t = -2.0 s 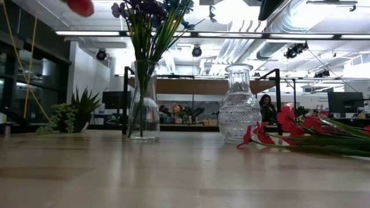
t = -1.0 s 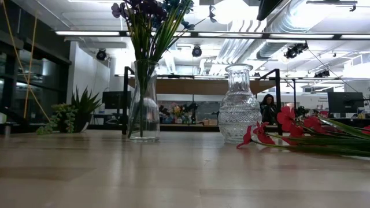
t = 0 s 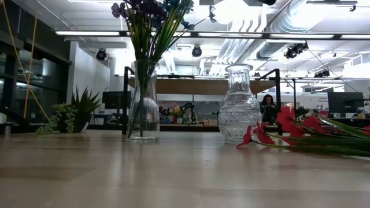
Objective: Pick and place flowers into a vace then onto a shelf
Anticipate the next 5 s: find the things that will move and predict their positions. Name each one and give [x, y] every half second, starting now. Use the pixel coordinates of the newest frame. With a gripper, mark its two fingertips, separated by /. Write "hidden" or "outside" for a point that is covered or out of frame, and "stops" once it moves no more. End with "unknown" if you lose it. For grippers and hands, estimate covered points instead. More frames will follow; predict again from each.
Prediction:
robot's right gripper: outside/[259, 9] outside outside outside outside outside outside outside outside outside outside

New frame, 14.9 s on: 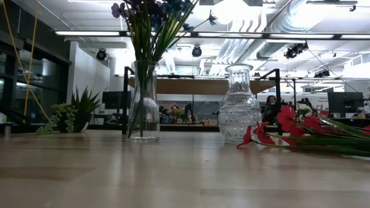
red flower with long green stem: [143, 14] [142, 20] [140, 25] [139, 30] [138, 31] [136, 34] stops

